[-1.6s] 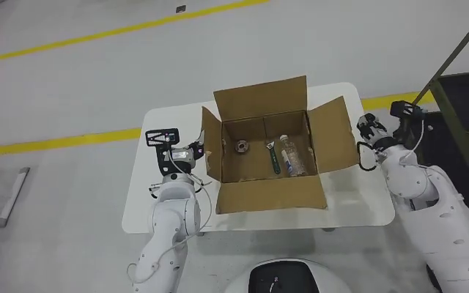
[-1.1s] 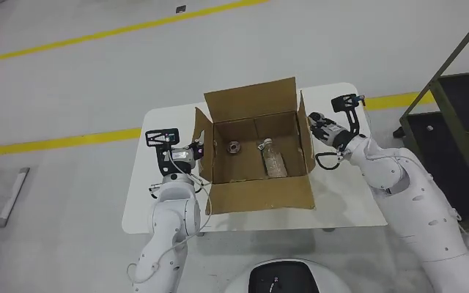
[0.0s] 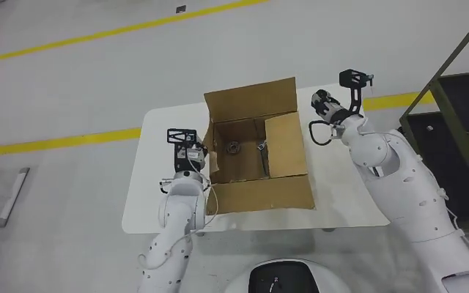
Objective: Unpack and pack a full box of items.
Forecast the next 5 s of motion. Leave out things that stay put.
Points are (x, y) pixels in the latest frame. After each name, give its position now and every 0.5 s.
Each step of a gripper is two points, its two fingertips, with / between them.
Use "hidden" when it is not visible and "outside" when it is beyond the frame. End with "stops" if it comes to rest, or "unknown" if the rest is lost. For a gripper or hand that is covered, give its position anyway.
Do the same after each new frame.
robot's left gripper: (194, 133)/(194, 133) (228, 142)/(228, 142) (236, 150)/(236, 150) (235, 153)/(236, 153) (234, 153)/(234, 153) (234, 152)/(234, 153) (207, 139)/(242, 151) (167, 141)/(213, 143) (164, 144)/(196, 144) (183, 146)/(183, 146) (195, 157)/(196, 157)
robot's right gripper: (312, 96)/(313, 96) (322, 85)/(322, 85) (316, 78)/(316, 78) (307, 85)/(307, 86) (299, 92)/(299, 93) (304, 84)/(304, 84) (306, 74)/(307, 74) (313, 89)/(313, 90) (327, 111)/(328, 111) (326, 116)/(326, 116) (310, 135)/(310, 135)

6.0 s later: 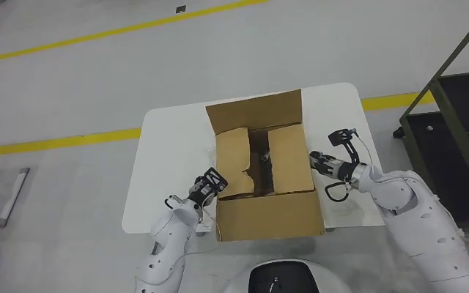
robot's left gripper: (216, 173)/(217, 174) (181, 155)/(215, 176) (173, 152)/(211, 171) (171, 153)/(209, 171) (170, 151)/(208, 169) (163, 150)/(202, 166) (164, 150)/(202, 166) (170, 163)/(205, 189) (183, 186)/(210, 217) (194, 188)/(220, 224) (191, 178)/(222, 211)
robot's right gripper: (306, 159)/(306, 159) (343, 111)/(344, 111) (317, 82)/(317, 82) (291, 93)/(291, 93) (294, 116)/(294, 116) (283, 127)/(283, 127) (278, 135)/(279, 135) (280, 132)/(280, 132) (278, 133)/(278, 133) stops

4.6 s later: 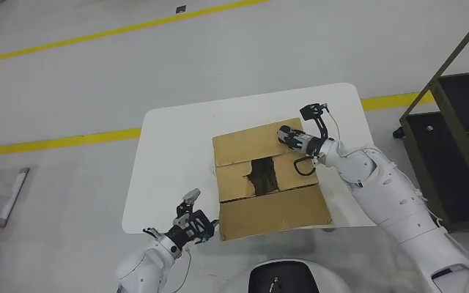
robot's left gripper: (194, 187)/(220, 222) (192, 178)/(222, 211) (195, 158)/(230, 190) (197, 155)/(229, 184) (189, 153)/(223, 180) (170, 165)/(207, 183) (180, 164)/(215, 182) (189, 163)/(223, 182) (181, 157)/(219, 171) (174, 155)/(215, 166) (182, 143)/(224, 158)
robot's right gripper: (277, 133)/(277, 133) (275, 135)/(276, 135) (284, 115)/(284, 115) (281, 123)/(281, 123) (278, 137)/(278, 137) stops

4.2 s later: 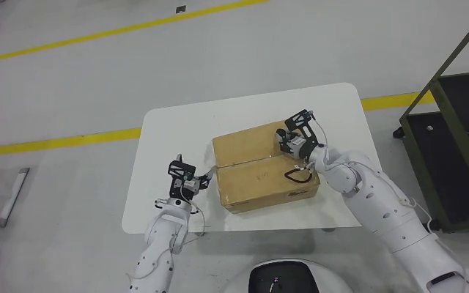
robot's left gripper: (178, 155)/(217, 168) (176, 152)/(217, 163) (187, 140)/(229, 156) (205, 135)/(247, 157) (227, 137)/(267, 164) (194, 150)/(236, 170) (156, 170)/(198, 179) stops
robot's right gripper: (275, 135)/(275, 135) (275, 135)/(275, 135) (276, 135)/(276, 135) (288, 125)/(288, 125) (314, 113)/(315, 113) (300, 117)/(300, 117) (272, 147)/(292, 132) (258, 150)/(282, 124) (244, 160)/(259, 126) (236, 167)/(245, 139) (236, 157)/(238, 152)

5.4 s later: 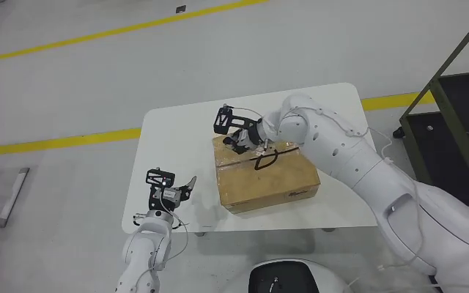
robot's left gripper: (156, 170)/(198, 179) (162, 165)/(204, 177) (163, 163)/(206, 176) (187, 155)/(220, 168) (218, 159)/(218, 160) (223, 159)/(224, 159) (227, 161)/(228, 161) (230, 161)/(230, 161) (229, 158)/(234, 160) (170, 155)/(212, 166) (162, 159)/(204, 169)
robot's right gripper: (227, 147)/(227, 147) (234, 148)/(235, 148) (236, 147)/(236, 147) (241, 148)/(241, 148) (244, 146)/(245, 146) (246, 147)/(247, 146) (249, 150)/(258, 134) (284, 142)/(295, 126) (299, 145)/(316, 123) (275, 176)/(289, 142) (273, 165)/(273, 164)

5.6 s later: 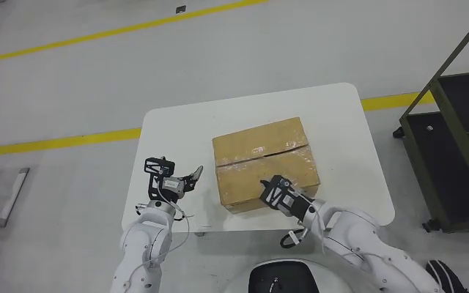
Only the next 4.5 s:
robot's left gripper: (162, 159)/(204, 169) (162, 159)/(204, 169) (162, 159)/(204, 169) (162, 159)/(204, 169) (162, 159)/(204, 169) (162, 159)/(204, 169) (162, 159)/(204, 169) (162, 159)/(204, 169) (138, 166)/(183, 168) (117, 174)/(163, 171)
robot's right gripper: (261, 182)/(261, 181) (266, 169)/(267, 168) (279, 149)/(279, 149) (283, 140)/(283, 140) (237, 163)/(238, 162) (232, 159)/(232, 159) (258, 153)/(258, 153) (304, 140)/(304, 140) (237, 159)/(237, 158) (216, 162)/(217, 162)

